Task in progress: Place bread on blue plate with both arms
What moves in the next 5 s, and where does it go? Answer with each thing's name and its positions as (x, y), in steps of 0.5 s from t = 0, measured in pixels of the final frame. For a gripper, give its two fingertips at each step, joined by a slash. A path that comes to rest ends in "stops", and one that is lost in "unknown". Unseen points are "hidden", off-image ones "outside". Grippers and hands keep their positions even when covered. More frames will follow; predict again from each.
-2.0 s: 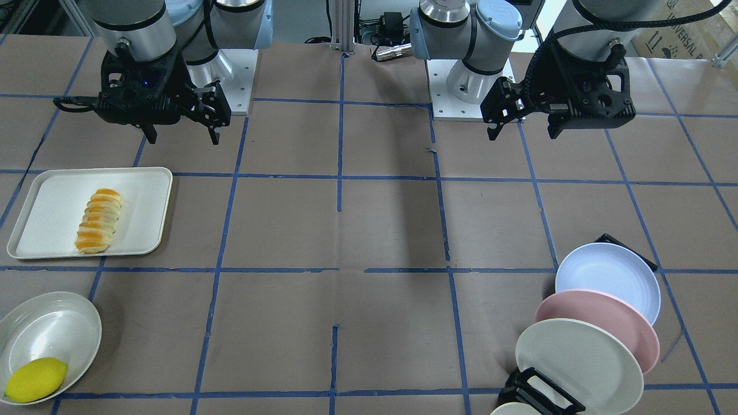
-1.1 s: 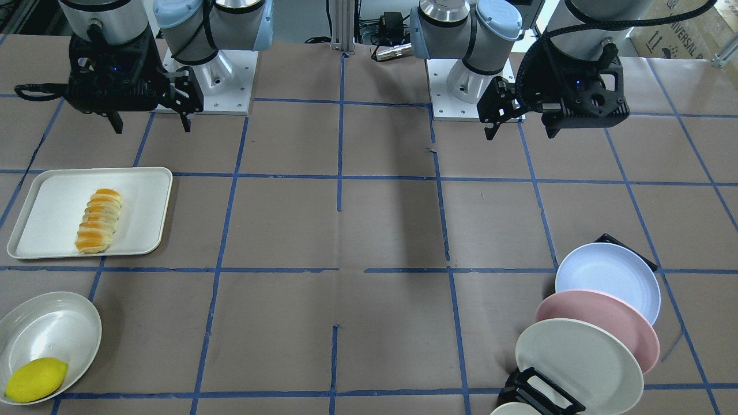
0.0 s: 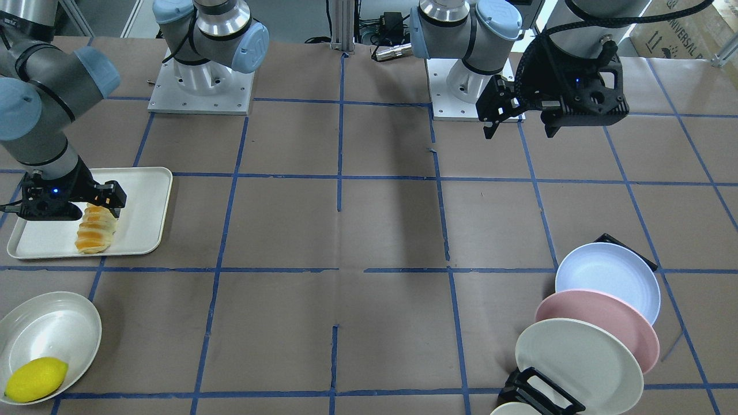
striped bread roll: (99, 220) (101, 218) (102, 217) (91, 211) (66, 202) (82, 189) (111, 177) (136, 167) (150, 165) (158, 166) (161, 168)
blue plate: (608, 287) (608, 287) (608, 287) (608, 287) (608, 287) (608, 287) (608, 287) (608, 287) (608, 287) (609, 285) (604, 271)
robot's left gripper: (545, 135)/(489, 136) (545, 135)/(490, 136) (549, 134)/(493, 136) (618, 148)/(564, 149) (678, 189)/(630, 184) (713, 254)/(672, 243) (698, 295)/(663, 283) (677, 305)/(648, 294) (657, 304)/(638, 296) (651, 298)/(647, 297) (661, 291)/(660, 291)
robot's right gripper: (117, 215)/(75, 216) (123, 224)/(84, 224) (123, 221)/(94, 223) (103, 218)/(94, 219) (80, 205)/(71, 206) (86, 186)/(77, 187) (126, 172)/(116, 173) (159, 170)/(150, 171) (172, 169)/(164, 169) (177, 169)/(168, 170) (178, 171)/(170, 171)

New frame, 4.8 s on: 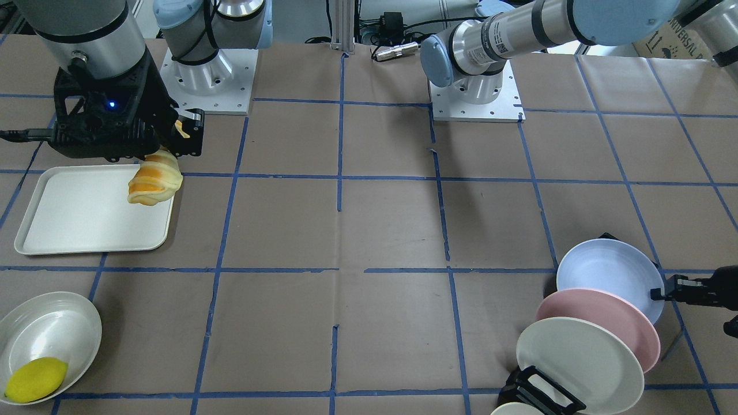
striped bread roll: (160, 167) (161, 168) (161, 169) (161, 169) (161, 169) (161, 169) (162, 170) (180, 181) (248, 224) (316, 266) (339, 275)
blue plate: (610, 284) (595, 255) (581, 226) (529, 204) (444, 206) (376, 241) (360, 257) (351, 267) stops
robot's left gripper: (656, 295)/(655, 295) (661, 281)/(660, 280) (646, 244)/(645, 244) (577, 205)/(575, 205) (493, 210)/(491, 209) (425, 249)/(422, 249) (391, 272)/(387, 271) (425, 287)/(392, 276) (511, 246)/(464, 238) (552, 169)/(497, 167) (551, 142)/(493, 139)
robot's right gripper: (178, 171)/(169, 171) (178, 171)/(170, 172) (178, 172)/(170, 172) (178, 172)/(170, 172) (178, 172)/(170, 172) (178, 172)/(170, 172) (178, 172)/(170, 172) (187, 179)/(179, 179) (263, 233)/(256, 233) (329, 274)/(323, 275) (347, 280)/(342, 281)

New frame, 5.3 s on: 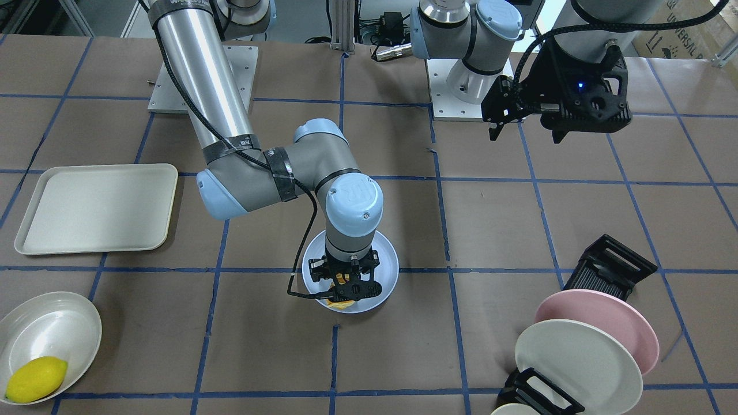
robot's right gripper: (344, 277)/(339, 278) (345, 278)/(339, 278) (357, 275)/(326, 279) (366, 280)/(316, 286) (295, 329)/(232, 327) (250, 329)/(185, 326) (190, 278)/(120, 275) (195, 212)/(127, 212) (204, 179)/(142, 179) (199, 175)/(137, 174) (198, 174)/(136, 173)

